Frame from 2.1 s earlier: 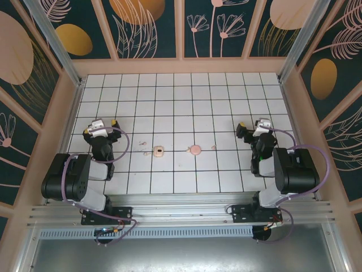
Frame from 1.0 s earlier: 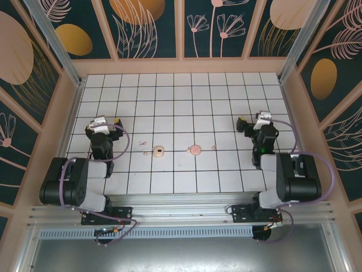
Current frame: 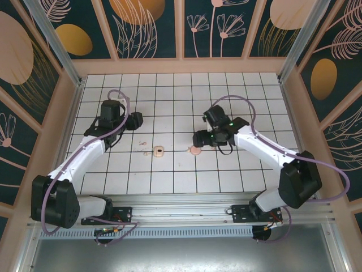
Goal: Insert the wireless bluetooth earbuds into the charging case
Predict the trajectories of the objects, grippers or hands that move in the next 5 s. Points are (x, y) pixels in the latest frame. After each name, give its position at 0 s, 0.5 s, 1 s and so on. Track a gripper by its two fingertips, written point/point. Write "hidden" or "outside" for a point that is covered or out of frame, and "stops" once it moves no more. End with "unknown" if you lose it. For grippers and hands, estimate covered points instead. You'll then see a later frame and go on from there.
round pink charging case: (195, 150) hidden (195, 150) (195, 150) hidden (191, 116) (182, 116) (175, 114) (174, 114) (172, 117) (170, 123)
robot's left gripper: (129, 117)/(140, 116) (129, 121)/(139, 120) (129, 122)/(139, 121) (129, 123)/(140, 121) (131, 123)/(141, 122) (150, 108)/(157, 108) (166, 111)/(171, 113) (170, 111)/(174, 113) (171, 112)/(173, 114) (170, 114)/(171, 115) (168, 124)/(169, 126)
robot's right gripper: (197, 142)/(213, 141) (195, 156)/(208, 153) (192, 153)/(204, 150) (192, 153)/(203, 150) (194, 150)/(203, 148) (187, 119)/(195, 116) (178, 120)/(184, 113) (170, 120)/(176, 111) (170, 119)/(176, 111) (171, 122)/(180, 109) (183, 123)/(186, 110)

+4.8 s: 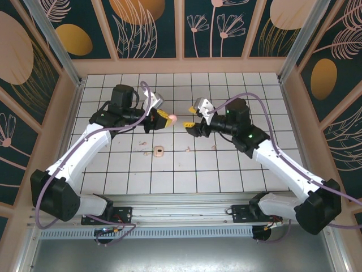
round pink charging case: (171, 120) (170, 128) (170, 127) (174, 128) (181, 129) (181, 128) (174, 127) (173, 126) (172, 126) stops
robot's left gripper: (169, 118)/(170, 120) (168, 126)/(169, 129) (168, 126)/(169, 129) (168, 125)/(169, 130) (167, 120)/(170, 132) (169, 121)/(171, 134) (169, 123)/(170, 133) (170, 124)/(170, 133) (170, 126)/(170, 130) stops
robot's right gripper: (183, 124)/(189, 111) (182, 129)/(182, 118) (174, 134)/(172, 123) (172, 131)/(171, 127) (186, 136)/(187, 131) (181, 133)/(181, 128) (175, 130)/(176, 125) (172, 130)/(172, 126) (173, 131)/(174, 120) (177, 124)/(179, 113) (173, 129)/(173, 117)

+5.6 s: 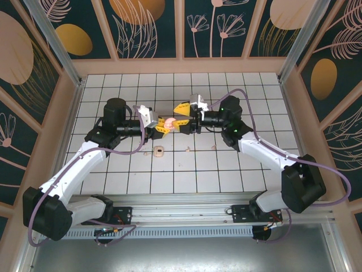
round pink charging case: (170, 124) (171, 129) (172, 134) stops
robot's left gripper: (169, 126)/(169, 129) (169, 126)/(170, 129) (170, 135)/(171, 138) (171, 139)/(171, 142) stops
robot's right gripper: (173, 122)/(175, 111) (176, 118)/(179, 108) (196, 112)/(202, 110) (208, 135)/(216, 135) (205, 139)/(213, 139) (206, 143)/(213, 143) (208, 147)/(215, 147) (210, 139)/(218, 139) (209, 145)/(215, 144) stops

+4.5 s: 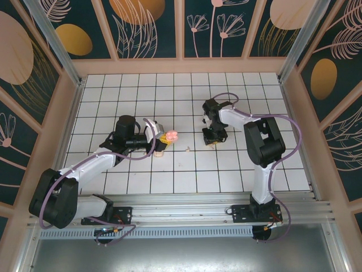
round pink charging case: (171, 136) (171, 137) (173, 133) (175, 129) (178, 126) (178, 125) (178, 122) stops
pink earbud: (213, 147) (213, 147) hidden hidden hidden (184, 122) (183, 122) (182, 122) (182, 121) (182, 121) hidden
robot's left gripper: (170, 139)/(171, 142) (170, 139)/(170, 142) (170, 138)/(171, 141) (173, 132)/(174, 135) (176, 130)/(178, 132) (178, 128)/(179, 131) (178, 126)/(179, 129) (178, 126)/(180, 128) (179, 123)/(180, 126) (179, 123)/(181, 125) (177, 125)/(178, 127)
robot's right gripper: (209, 144)/(213, 143) (209, 145)/(213, 144) (210, 144)/(213, 144) (204, 126)/(207, 127) (194, 110)/(197, 111) (185, 114)/(188, 115) (183, 118)/(186, 119) (183, 116)/(185, 117) (182, 116)/(185, 115) (183, 115)/(185, 115) (193, 122)/(196, 122)

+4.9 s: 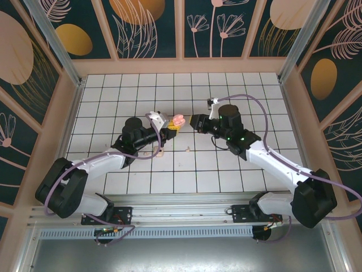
round pink charging case: (178, 121) (175, 125) (175, 125) (175, 126) (175, 126) (175, 126) (175, 127) (175, 127) (175, 128) (177, 127) (179, 127)
robot's left gripper: (178, 124)/(179, 126) (174, 128)/(176, 130) (174, 128)/(176, 130) (174, 128)/(176, 130) (174, 129)/(175, 131) (174, 130)/(175, 132) (174, 130)/(175, 132) (173, 131)/(175, 133) (173, 131)/(174, 134) (175, 131)/(176, 133) (178, 130)/(179, 133)
robot's right gripper: (190, 118)/(193, 118) (201, 136)/(203, 136) (206, 149)/(209, 150) (205, 156)/(208, 157) (204, 156)/(211, 158) (205, 151)/(211, 152) (203, 155)/(209, 156) (205, 158)/(209, 158) (205, 157)/(208, 158) (199, 127)/(201, 128) (188, 115)/(190, 115)

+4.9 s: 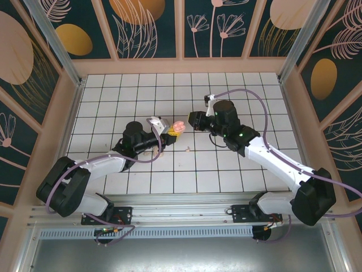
robot's right gripper: (189, 116)/(192, 116) (184, 118)/(186, 118) (182, 121)/(184, 121) (182, 123)/(184, 122) (181, 125)/(185, 124) (185, 121)/(190, 120) (185, 122)/(190, 122) (184, 124)/(188, 123) (186, 122)/(191, 122) (184, 119)/(189, 119) (182, 122)/(187, 121)

